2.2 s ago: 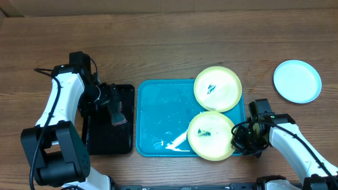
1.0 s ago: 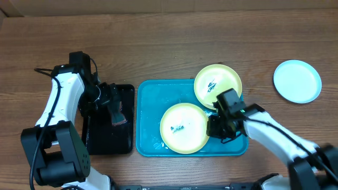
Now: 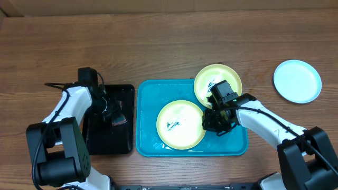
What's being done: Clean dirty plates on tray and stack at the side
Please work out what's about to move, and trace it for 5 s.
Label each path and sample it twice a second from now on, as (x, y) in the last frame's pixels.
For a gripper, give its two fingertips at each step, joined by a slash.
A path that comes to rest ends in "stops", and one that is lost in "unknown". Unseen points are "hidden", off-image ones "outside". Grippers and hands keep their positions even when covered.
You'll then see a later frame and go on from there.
dark and pink sponge: (118, 118) (119, 118) (119, 118) (119, 118) (119, 118) (119, 118) (119, 118) (120, 117) (117, 111) (116, 104) (129, 106)
robot's left gripper: (106, 119)/(120, 111) (112, 116)/(126, 109) (110, 111)/(123, 105) (115, 111)/(129, 106) (110, 112)/(124, 106) (108, 110)/(122, 103) (110, 115)/(122, 109) (116, 112)/(116, 112) (114, 110)/(114, 110) (112, 98)/(112, 98) (121, 99)/(121, 99)
robot's right gripper: (204, 129)/(204, 129) (204, 129)/(204, 129) (204, 130)/(204, 130) (204, 131)/(204, 131) (204, 131)/(204, 131) (204, 131)/(204, 131) (203, 131)/(204, 131) (203, 131)/(203, 131) (203, 131)/(203, 131) (207, 127)/(207, 127) (208, 122)/(208, 122)

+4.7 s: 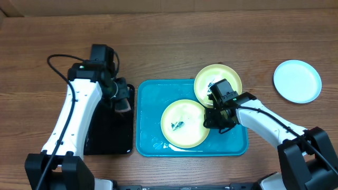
yellow plate: (185, 123) (181, 124) (174, 124) (168, 119) (168, 120) (169, 119) (169, 119) (168, 118) stops
dark and pink sponge: (122, 106) (133, 107) (151, 111) (159, 116) (161, 120) (178, 126) (173, 125) (161, 124) (157, 123) (175, 126) (155, 125)
robot's left gripper: (120, 98)/(120, 98) (129, 99)/(129, 99) (152, 104)/(152, 104) (160, 109)/(160, 109) (161, 116)/(161, 116) (183, 120)/(183, 120) (170, 123)/(171, 123) (142, 118)/(142, 118) (160, 118)/(160, 118) (183, 123)/(183, 123) (149, 120)/(149, 120)
robot's right gripper: (209, 125)/(209, 125) (206, 122)/(206, 122) (198, 126)/(198, 126) (190, 122)/(190, 122) stops

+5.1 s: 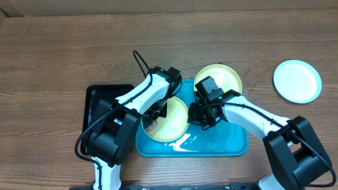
yellow plate: (165, 118) (167, 112) (168, 114) (167, 117) (167, 118) (167, 120) (170, 108) (183, 105) stops
dark and pink sponge: (149, 124) (154, 111) (158, 102) (141, 110) (131, 118) (121, 126) stops
robot's left gripper: (144, 119)/(144, 119) (152, 106)/(152, 106) (160, 91)/(160, 91) (137, 99)/(137, 99) (114, 109)/(114, 109) (115, 121)/(115, 121) stops
robot's right gripper: (189, 122)/(189, 122) (190, 122)/(190, 122) (191, 123)/(191, 123) (191, 123)/(191, 123) (191, 123)/(191, 123) (191, 124)/(191, 124) (194, 107)/(194, 107) (208, 102)/(208, 102) (205, 98)/(205, 98) (197, 96)/(197, 96) (195, 96)/(195, 96)

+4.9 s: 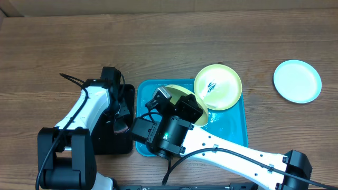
yellow plate: (185, 106) (186, 104) (190, 86) (211, 62) (292, 57) (329, 99) (331, 101) (325, 100) (317, 99) (304, 91) (301, 87)
robot's right gripper: (195, 96)/(195, 96) (198, 98)/(198, 98) (202, 93)/(202, 93) (236, 63)/(236, 63) (311, 73)/(311, 73) (329, 91)/(329, 91) (319, 88)/(325, 99) (305, 87)/(309, 93) (295, 81)/(301, 87) (282, 78)/(288, 84) (275, 69)/(286, 77)

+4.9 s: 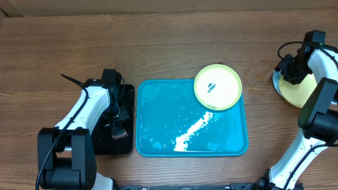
yellow plate: (302, 87) (301, 86) (301, 86) (302, 86) (302, 86) (301, 85) (297, 81) stops
robot's right gripper: (277, 73)/(286, 80) (280, 53)/(291, 60) (300, 81)/(300, 81) outside (332, 116)/(332, 116) (325, 107)/(325, 107) (321, 100)/(321, 100) (307, 93)/(307, 93) (246, 64)/(264, 69) (232, 65)/(247, 65) (227, 80)/(237, 80)

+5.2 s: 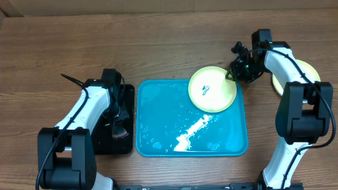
yellow plate: (212, 89) (208, 92) (204, 93) (193, 95) (186, 102) (186, 102) (179, 106) stops
dark and pink sponge: (119, 131) (119, 131) (119, 131) (120, 129) (122, 116) (133, 103) (164, 102) (171, 109) (180, 112) (180, 109) (163, 107)
robot's left gripper: (116, 124)/(116, 124) (116, 124)/(116, 124) (116, 124)/(116, 124) (116, 124)/(116, 124) (119, 108)/(119, 108) (133, 96)/(133, 96) (162, 97)/(162, 97) (167, 105)/(167, 105) (185, 105)/(186, 105) (174, 104)/(174, 104) (157, 101)/(158, 101)
robot's right gripper: (227, 79)/(232, 79) (228, 84)/(230, 84) (222, 92)/(224, 92) (216, 99)/(216, 99) (210, 104)/(210, 104) (208, 105)/(208, 105) (201, 109)/(202, 109) stops

